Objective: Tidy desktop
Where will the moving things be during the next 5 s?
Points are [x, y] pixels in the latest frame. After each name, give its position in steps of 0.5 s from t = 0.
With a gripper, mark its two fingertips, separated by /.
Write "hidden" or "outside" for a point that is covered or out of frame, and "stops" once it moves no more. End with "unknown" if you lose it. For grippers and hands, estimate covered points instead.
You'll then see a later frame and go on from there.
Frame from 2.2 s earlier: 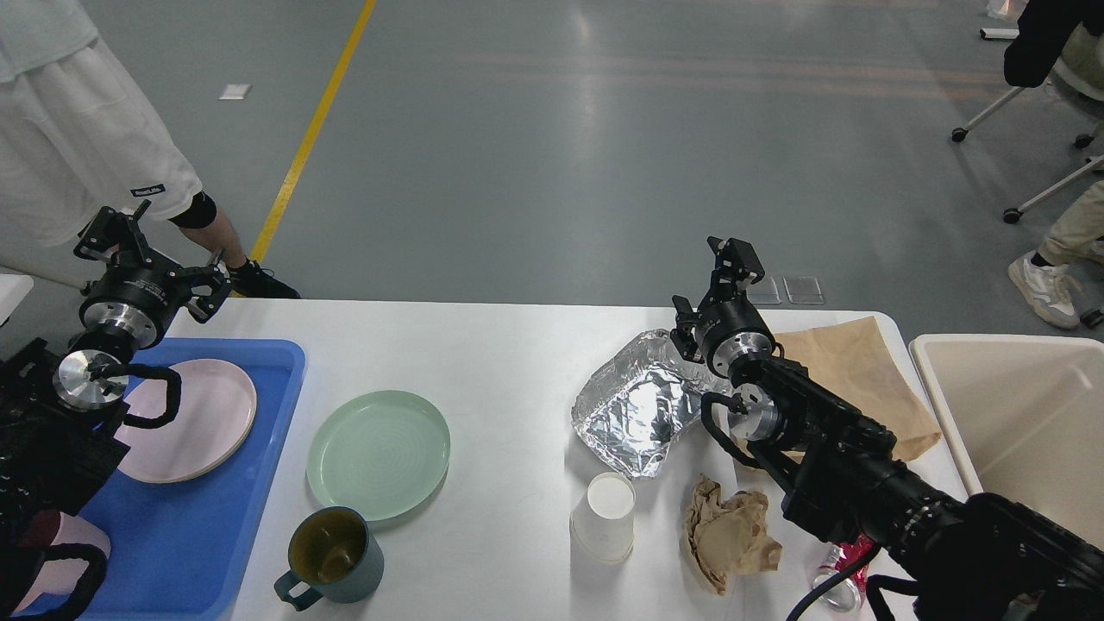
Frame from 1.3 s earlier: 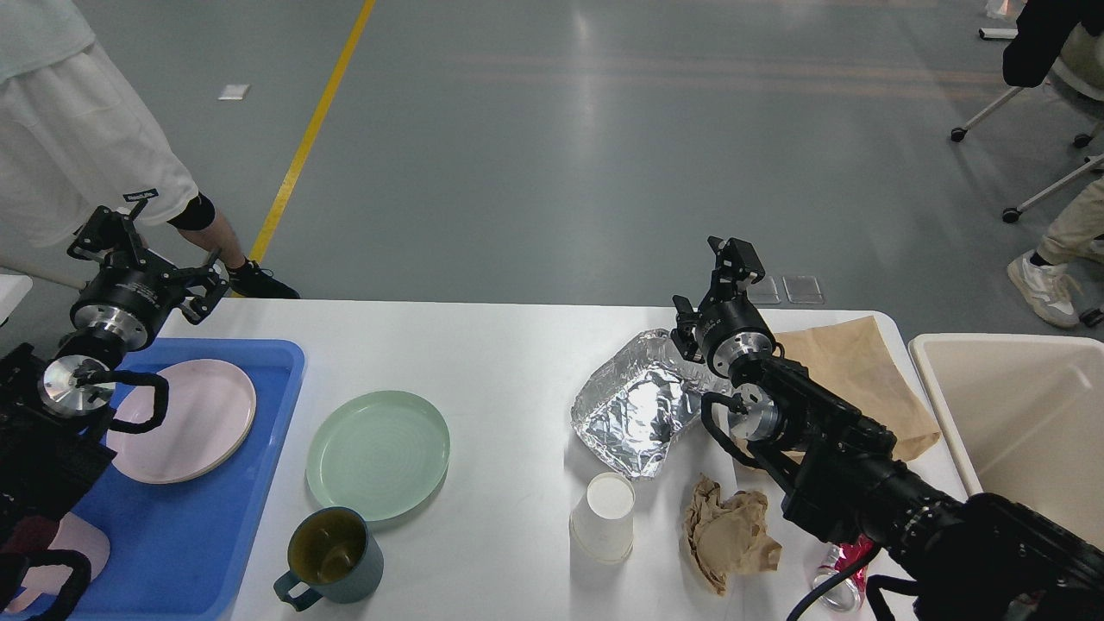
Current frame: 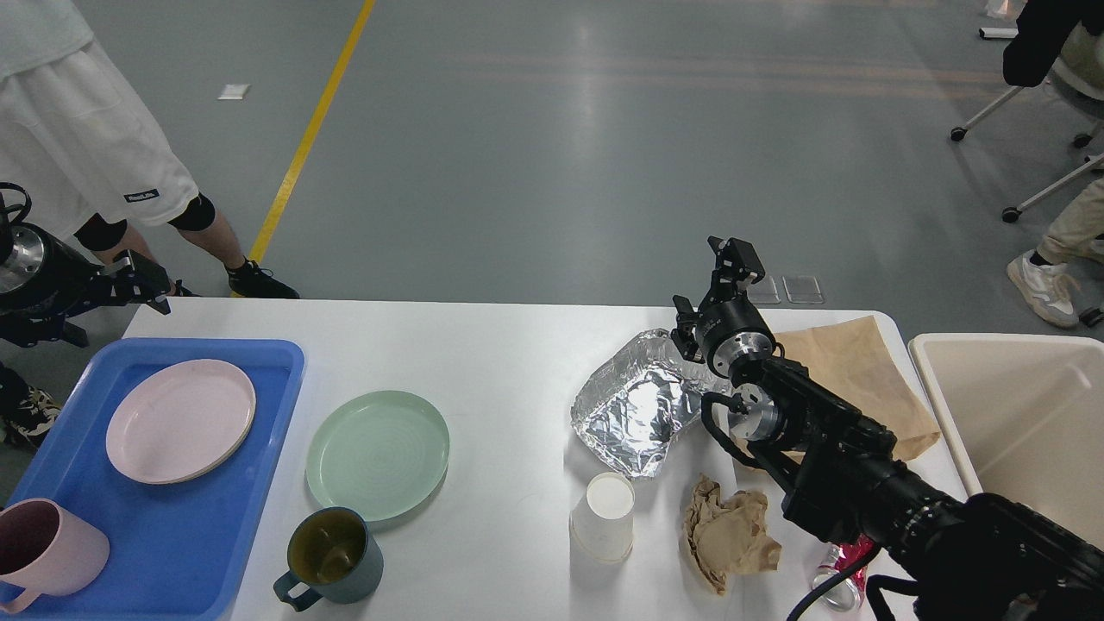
dark green mug: [333, 555] [333, 555] [333, 555] [333, 555] [334, 556] [339, 565] [351, 589] [313, 521] [255, 463] [193, 501] [161, 530]
robot's left gripper: [158, 304]/[81, 333] [211, 410]/[128, 421] [260, 512]/[172, 510] [303, 563]/[220, 561] [322, 544]/[243, 542] [350, 549]/[312, 547] [315, 598]/[315, 598] [307, 557]/[307, 557] [200, 456]/[200, 456] [126, 507]/[126, 507] [114, 549]/[114, 549]

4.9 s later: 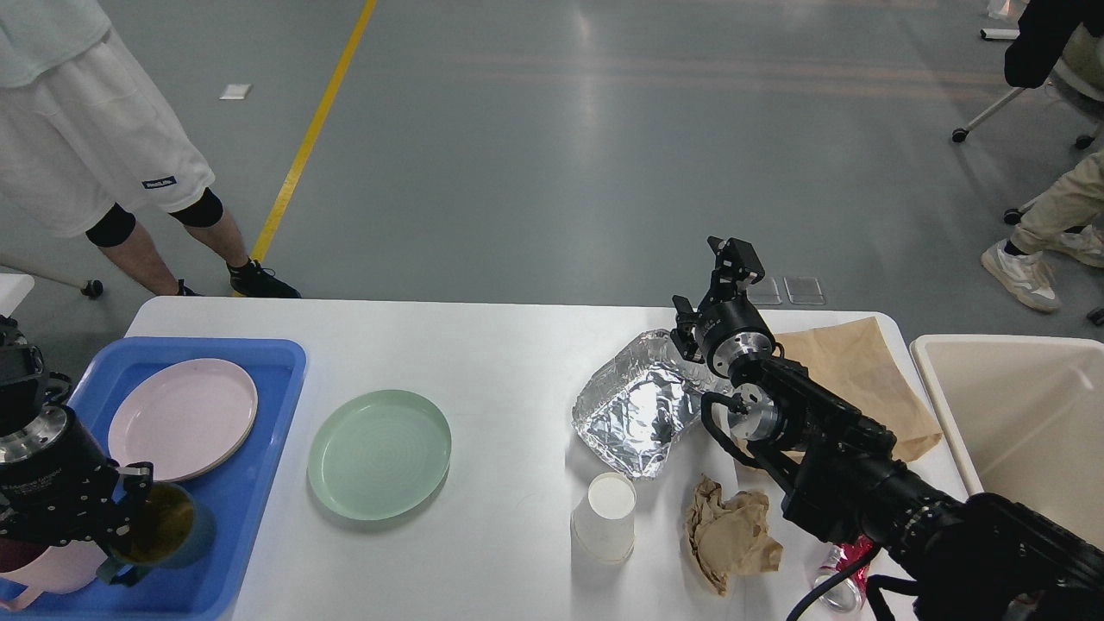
light green plate: [380, 454] [380, 454] [380, 454] [380, 454] [380, 454] [380, 454] [380, 454] [380, 454] [380, 454] [383, 454] [389, 494]
robot's left gripper: [116, 549]/[116, 549] [123, 559]/[113, 562] [148, 548]/[94, 566] [171, 467]/[90, 491] [235, 370]/[151, 376] [328, 419]/[259, 416] [345, 449]/[278, 445] [342, 457]/[276, 458] [354, 456]/[296, 460] [350, 476]/[310, 479] [324, 505]/[324, 505]

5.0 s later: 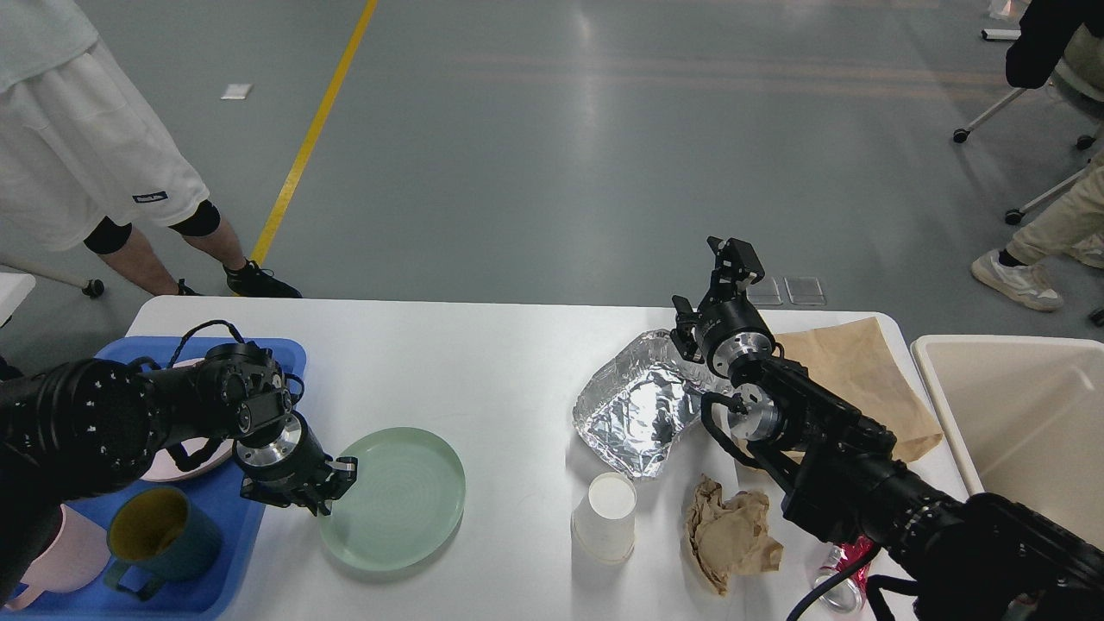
light green plate: [390, 499] [395, 469] [317, 360] [170, 357] [171, 390] [180, 399] [182, 410] stops
robot's left gripper: [321, 505]/[321, 505] [322, 472]/[322, 472] [244, 367]/[244, 367] [80, 372]/[80, 372] [79, 416]/[79, 416] [111, 399]/[70, 413] [113, 329]/[37, 359] [192, 280]/[156, 331] [121, 193]/[157, 255] [29, 197]/[107, 240] [44, 137]/[125, 183]

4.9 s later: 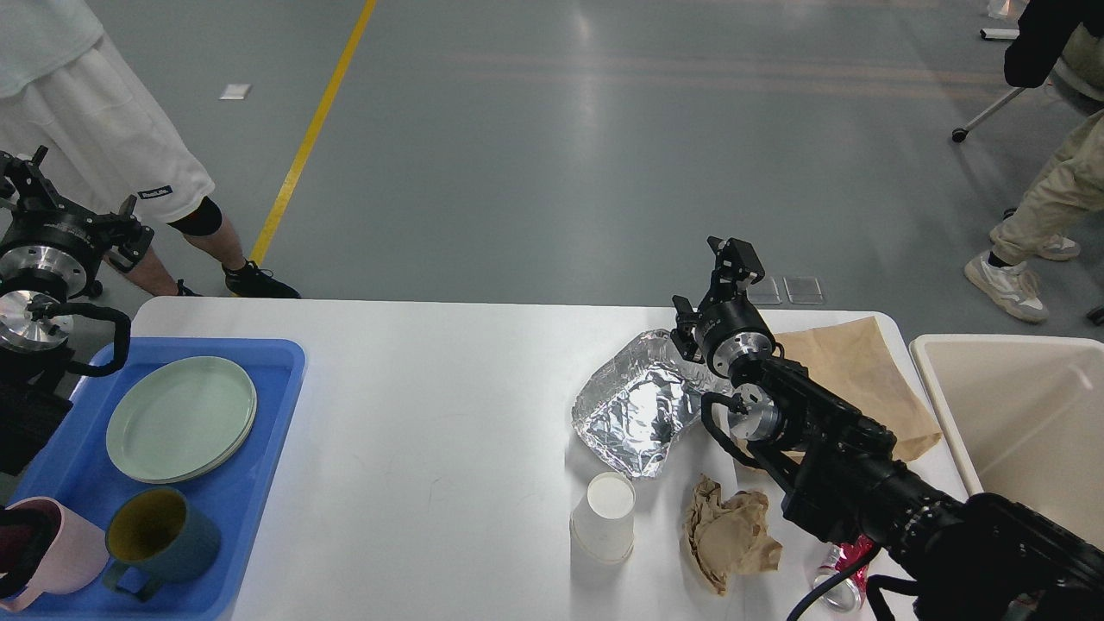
robot's left gripper: [46, 142]/[127, 187] [41, 150]/[123, 194] [69, 214]/[149, 244] [47, 229]/[130, 252] stops
robot's right gripper: [706, 238]/[675, 291] [706, 238]/[675, 291] [706, 238]/[675, 291] [706, 238]/[675, 291] [706, 238]/[675, 291] [706, 238]/[675, 291] [713, 209]/[681, 264] [809, 147]/[772, 206] [820, 168]/[784, 225] [807, 164]/[773, 222] [700, 224]/[738, 268]

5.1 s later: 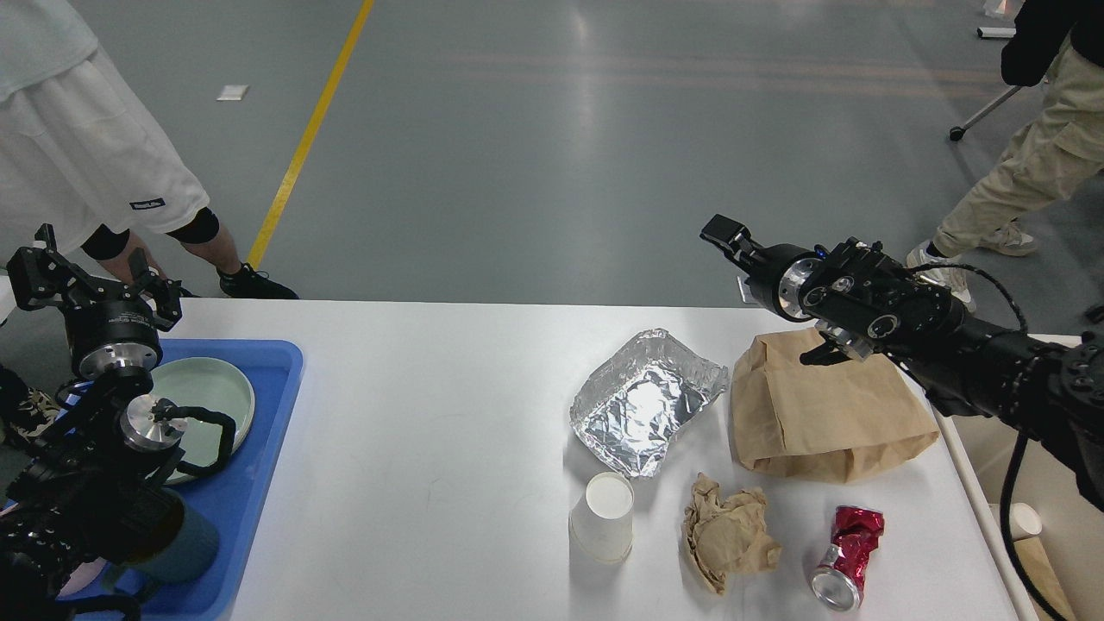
aluminium foil tray: [647, 402] [647, 402] [647, 402] [647, 402] [647, 402] [644, 402] [661, 362] [750, 235] [952, 236] [1054, 431] [1040, 516]
robot's right gripper: [706, 238]/[749, 279] [708, 264]/[773, 277] [685, 337]/[762, 328] [678, 407]/[744, 418] [671, 408]/[728, 433] [700, 416]/[700, 416] [681, 383]/[681, 383] [788, 247]/[788, 247] [1053, 280]/[1053, 280] outside [1059, 359]/outside

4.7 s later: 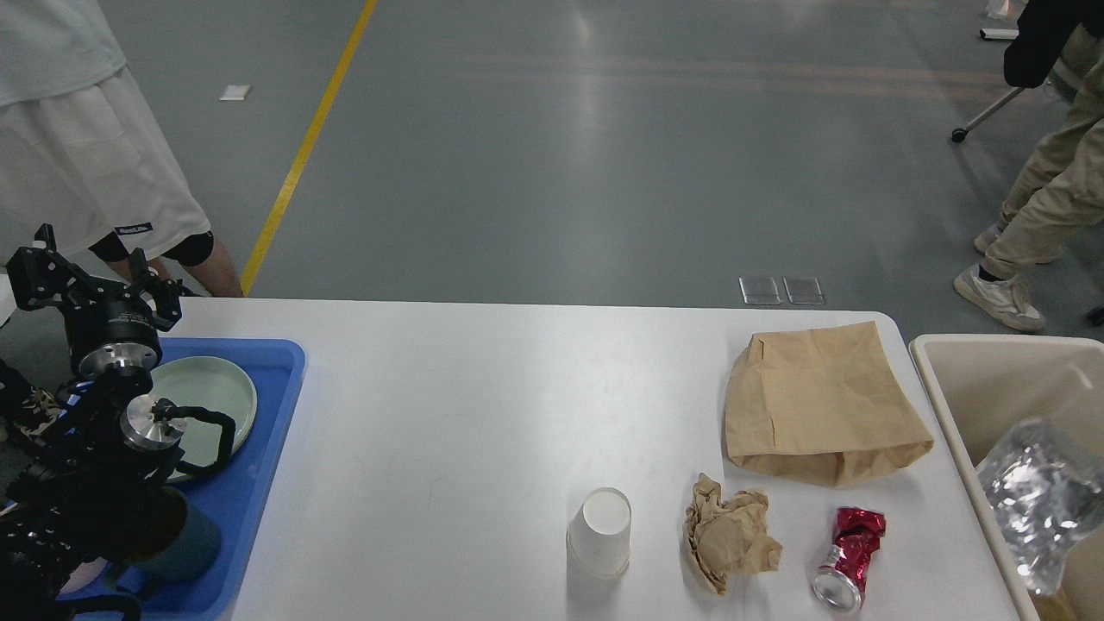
aluminium foil tray: [1047, 500] [1036, 523] [1026, 546] [1025, 549] [1025, 549] [1025, 549] [1025, 549] [1025, 549] [1025, 549] [1025, 549] hidden
crumpled brown paper: [730, 533] [730, 533] [730, 533] [730, 533] [722, 535] [718, 530] [743, 503] [781, 454] [877, 375] [974, 297] [1033, 447]
brown paper bag: [823, 405] [823, 405] [823, 405] [823, 405] [823, 405] [822, 404] [821, 400] [828, 386] [821, 381] [815, 375] [813, 374]
robot's right gripper: outside [980, 312]/[1049, 351] [790, 355]/[869, 343] [744, 496]/[820, 485] [726, 547]/[799, 546] [706, 537]/[764, 542] [747, 548]/[747, 548] [788, 469]/[788, 469] [822, 350]/[822, 350] [977, 274]/[977, 274] [1102, 402]/outside

